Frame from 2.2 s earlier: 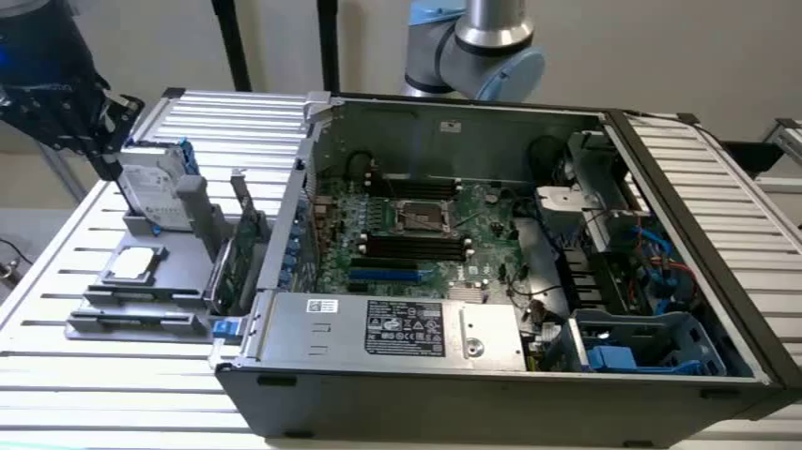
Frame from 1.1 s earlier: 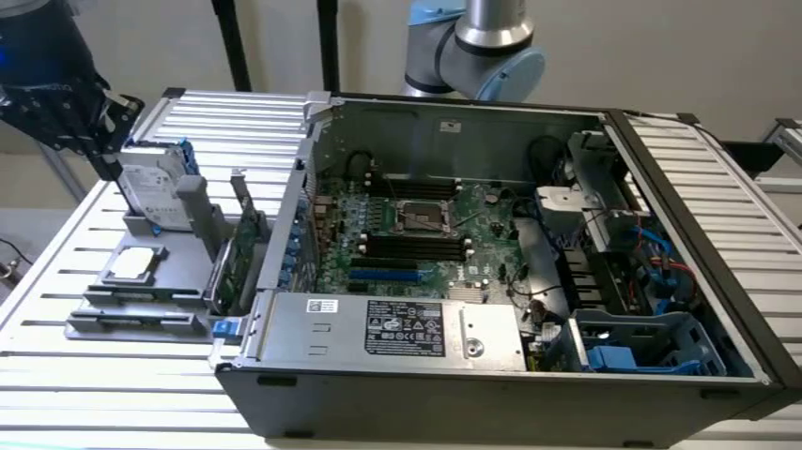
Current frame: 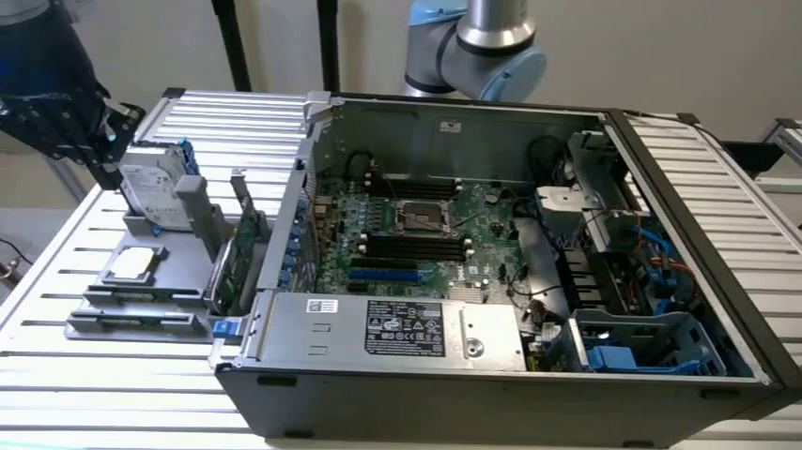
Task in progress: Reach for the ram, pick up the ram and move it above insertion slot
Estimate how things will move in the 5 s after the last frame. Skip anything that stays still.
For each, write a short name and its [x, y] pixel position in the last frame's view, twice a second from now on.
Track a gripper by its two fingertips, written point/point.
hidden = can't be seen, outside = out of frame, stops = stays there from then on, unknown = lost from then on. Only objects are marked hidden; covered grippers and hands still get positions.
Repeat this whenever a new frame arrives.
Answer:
gripper: [115, 184]/[115, 184] [110, 194]/[109, 194] [104, 205]/[103, 205] [99, 216]/[98, 216] [94, 227]/[93, 227] [91, 232]/[91, 232] stops

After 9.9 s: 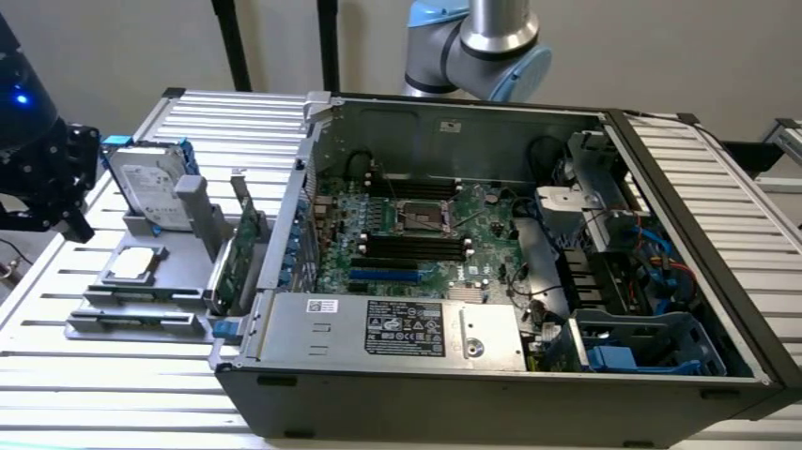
gripper: [83, 239]/[83, 240] [83, 240]/[83, 240] [85, 237]/[81, 243] [89, 233]/[77, 249] [93, 235]/[79, 256] [97, 243]/[83, 264] [99, 251]/[86, 273] [102, 260]/[89, 282] [105, 269]/[92, 291] [109, 276]/[97, 298] [114, 281]/[102, 303]

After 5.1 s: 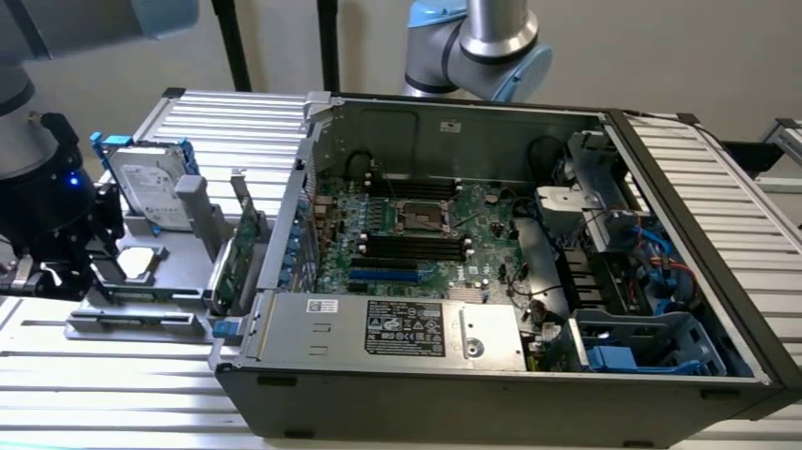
gripper: [115, 282]/[103, 304] [120, 288]/[108, 309] [124, 293]/[112, 314] [127, 298]/[116, 319] [130, 302]/[119, 324] [133, 307]/[123, 328] [136, 311]/[126, 332] stops

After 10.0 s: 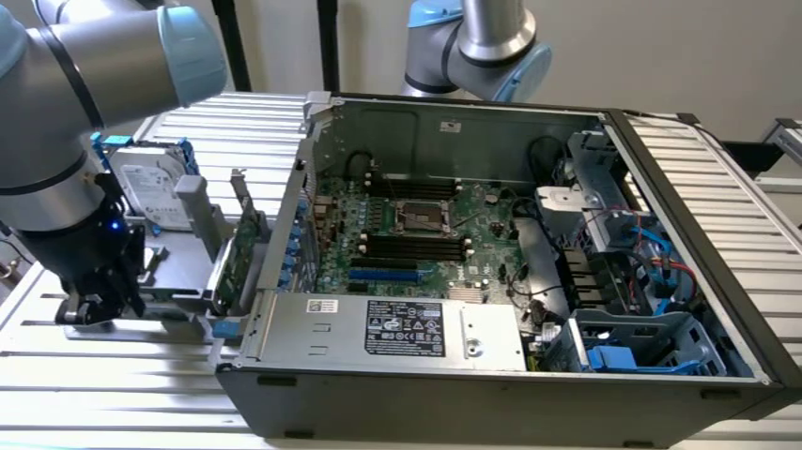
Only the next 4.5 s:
green RAM stick: [128, 312] [121, 304] [114, 295] [109, 284] [106, 272] [104, 258] [108, 243] [112, 228] [117, 213] [121, 198]
gripper: [134, 317]/[133, 320] [129, 310]/[128, 313] [122, 300]/[121, 302] [115, 287]/[113, 290] [112, 274]/[110, 277] [111, 260]/[110, 263] [112, 245]/[110, 248] [116, 229]/[114, 232] [124, 213]/[123, 216] [136, 199]/[134, 202]

